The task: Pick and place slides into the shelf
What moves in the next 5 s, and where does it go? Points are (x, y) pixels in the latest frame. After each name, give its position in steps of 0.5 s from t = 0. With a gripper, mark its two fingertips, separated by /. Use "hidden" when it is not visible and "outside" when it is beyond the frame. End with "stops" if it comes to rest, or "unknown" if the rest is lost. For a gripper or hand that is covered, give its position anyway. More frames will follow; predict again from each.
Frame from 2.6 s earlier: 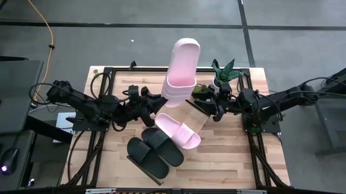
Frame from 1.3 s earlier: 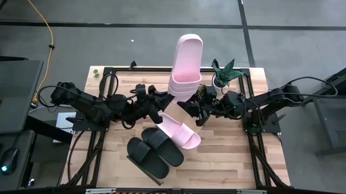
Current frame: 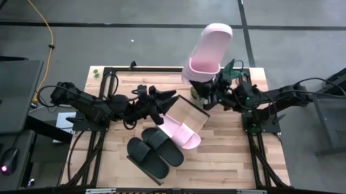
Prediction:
pink slide sandal: (207, 54) (209, 61) (200, 93) (196, 102) (192, 111) (189, 115) (190, 114) stops
robot's left gripper: (176, 91)/(178, 96) (167, 90)/(169, 95) (166, 97)/(167, 101) (166, 103)/(167, 107) (166, 107)/(167, 111) stops
robot's right gripper: (191, 78)/(191, 78) (209, 87)/(209, 87) (213, 112)/(213, 112) (209, 126)/(209, 126) (205, 132)/(205, 132) (204, 130)/(204, 130) (204, 130)/(204, 130) (203, 130)/(204, 129) (203, 129)/(205, 128) (206, 129)/(208, 128) (205, 129)/(209, 127)

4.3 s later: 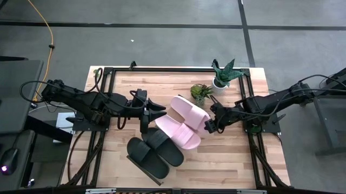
robot's left gripper: (166, 109)/(167, 113) (166, 108)/(166, 112) (165, 107)/(166, 111) (165, 108)/(166, 111) (162, 100)/(164, 103) (168, 94)/(170, 98) (169, 93)/(172, 96) (174, 96)/(177, 100) (174, 99)/(176, 101) (172, 103)/(172, 103) (169, 103)/(169, 104)
robot's right gripper: (205, 129)/(207, 128) (205, 128)/(208, 127) (207, 128)/(212, 126) (213, 119)/(218, 117) (206, 110)/(209, 108) (206, 106)/(208, 105) stops

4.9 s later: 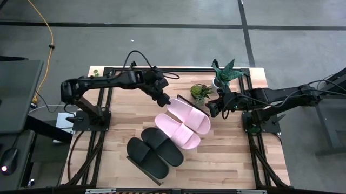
robot's left gripper: (169, 103)/(170, 103) (167, 105)/(167, 106) (166, 106)/(167, 107) (164, 103)/(167, 106) (164, 98)/(166, 101) (163, 98)/(166, 101) (153, 90)/(153, 93) (142, 107)/(142, 107) (135, 91)/(135, 91) (142, 100)/(142, 100) (143, 99)/(143, 99)
robot's right gripper: (205, 105)/(208, 103) (205, 105)/(208, 103) (207, 108)/(210, 106) (211, 111)/(213, 109) (208, 119)/(211, 117) (207, 115)/(210, 113) (211, 111)/(211, 107) (220, 115)/(220, 115) (229, 104)/(229, 104) (237, 98)/(237, 98) (237, 96)/(237, 96)

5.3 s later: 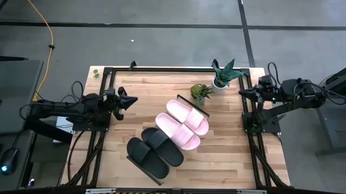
robot's left gripper: (138, 99)/(138, 99) (133, 101)/(133, 101) (136, 111)/(136, 111) (136, 111)/(136, 111) (136, 105)/(136, 105) stops
robot's right gripper: (238, 93)/(238, 93) (243, 83)/(243, 83) (248, 82)/(248, 82) (252, 83)/(252, 83) (256, 82)/(256, 82) (262, 83)/(262, 83) (260, 85)/(260, 85) (242, 95)/(242, 95) (231, 103)/(231, 103) (229, 103)/(229, 103) (223, 107)/(223, 107)

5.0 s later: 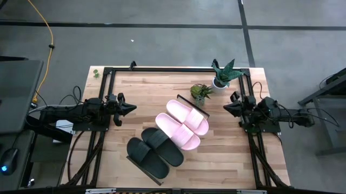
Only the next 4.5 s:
robot's right gripper: (223, 107)/(223, 107) (220, 108)/(220, 108) (217, 111)/(217, 111) stops

